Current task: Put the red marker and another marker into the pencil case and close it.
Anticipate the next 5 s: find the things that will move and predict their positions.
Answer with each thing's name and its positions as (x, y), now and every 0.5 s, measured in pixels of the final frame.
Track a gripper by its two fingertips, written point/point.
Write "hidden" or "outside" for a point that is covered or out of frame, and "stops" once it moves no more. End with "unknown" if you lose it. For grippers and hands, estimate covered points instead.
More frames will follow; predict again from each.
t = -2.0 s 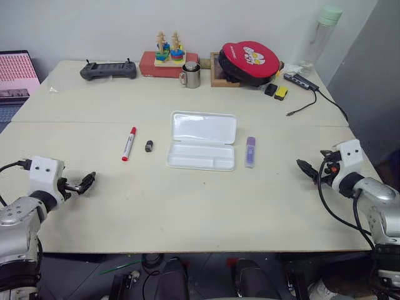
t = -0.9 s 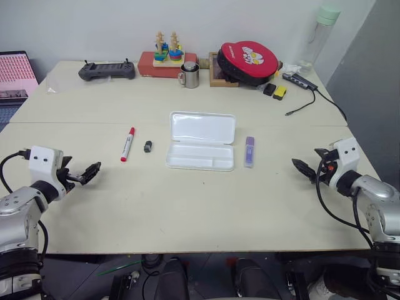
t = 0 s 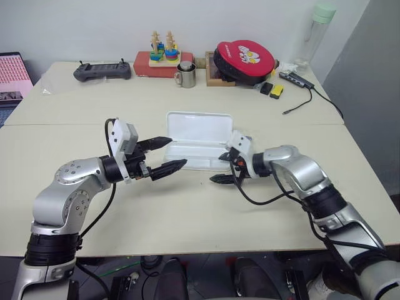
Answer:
white pencil case: (201, 141) (200, 143) (199, 147) (193, 157) stops
red and white marker: hidden hidden hidden (127, 144) (127, 144) (126, 143) (127, 131) (162, 127) (203, 150) (200, 159) (197, 167)
left gripper: (187, 161)/(173, 139) (186, 156)/(170, 136) (184, 154)/(167, 134) (162, 150)/(142, 136) (127, 140)/(101, 141) (127, 147)/(112, 146) (129, 138)/(122, 137) (160, 134)/(155, 130) (200, 152)/(197, 141) (206, 150)/(202, 132) (213, 148)/(207, 123)
right gripper: (209, 179)/(218, 158) (210, 177)/(214, 166) (208, 176)/(210, 172) (207, 188)/(207, 184) (189, 169)/(197, 144) (186, 149)/(199, 125) (191, 135)/(206, 111) (213, 139)/(228, 114) (232, 157)/(247, 134) (232, 157)/(251, 143) (231, 158)/(256, 152)

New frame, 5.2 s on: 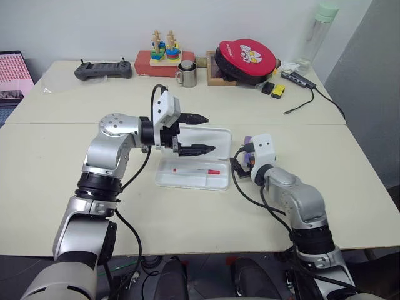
purple highlighter: (249, 152) (251, 149) (243, 141) (184, 170) (182, 174) (182, 177) stops
small black sharpener: (147, 146) hidden hidden (147, 146) (147, 146) (147, 146) (147, 146) (147, 146) (146, 145) (146, 145) (176, 123)
left gripper: (216, 148)/(209, 120) (222, 146)/(214, 119) (201, 155)/(190, 130) (146, 198)/(132, 176) (149, 197)/(134, 174) (147, 180)/(128, 162) (148, 155)/(124, 145) (159, 151)/(137, 146) (155, 149)/(139, 145) (151, 146)/(141, 144) (179, 126)/(172, 122)
right gripper: (231, 158)/(258, 155) (241, 156)/(258, 153) (242, 149)/(250, 142) (191, 179)/(194, 167) (188, 181)/(192, 169) (185, 179)/(189, 162) (178, 165)/(187, 139) (174, 145)/(189, 119) (178, 142)/(194, 116) (182, 139)/(198, 114) (206, 141)/(221, 115)

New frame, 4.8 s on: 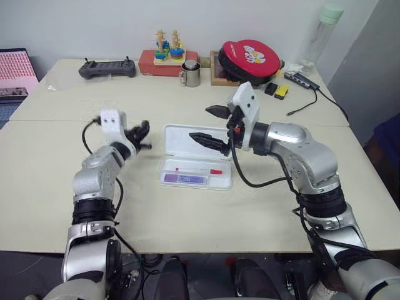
white pencil case: (193, 157) (193, 157) (193, 157) (193, 157) (193, 157) (193, 157) (193, 157) (191, 158) (191, 158) (191, 158) (190, 167)
small black sharpener: (145, 126) (209, 132) (215, 176) (216, 179) (217, 182) stops
left gripper: (149, 127)/(141, 126) (211, 136)/(206, 129) (217, 180)/(215, 172) (218, 183)/(216, 173) (220, 192)/(217, 168) (172, 133)/(156, 114) (156, 131)/(140, 117) (157, 133)/(141, 119) (161, 141)/(146, 126) stops
right gripper: (189, 134)/(205, 109) (224, 154)/(238, 128) (229, 179)/(241, 152) (227, 179)/(239, 152) (226, 176)/(239, 149) (217, 121)/(228, 105) (218, 124)/(221, 119) (202, 123)/(203, 120) (194, 115)/(196, 112) (214, 124)/(215, 121) (208, 146)/(209, 143)

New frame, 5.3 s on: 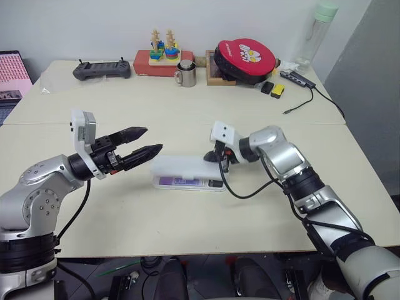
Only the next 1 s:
left gripper: (163, 145)/(148, 129) (147, 151)/(129, 140) (129, 152)/(104, 147)
right gripper: (204, 159)/(205, 156) (223, 162)/(230, 156) (248, 157)/(262, 146)

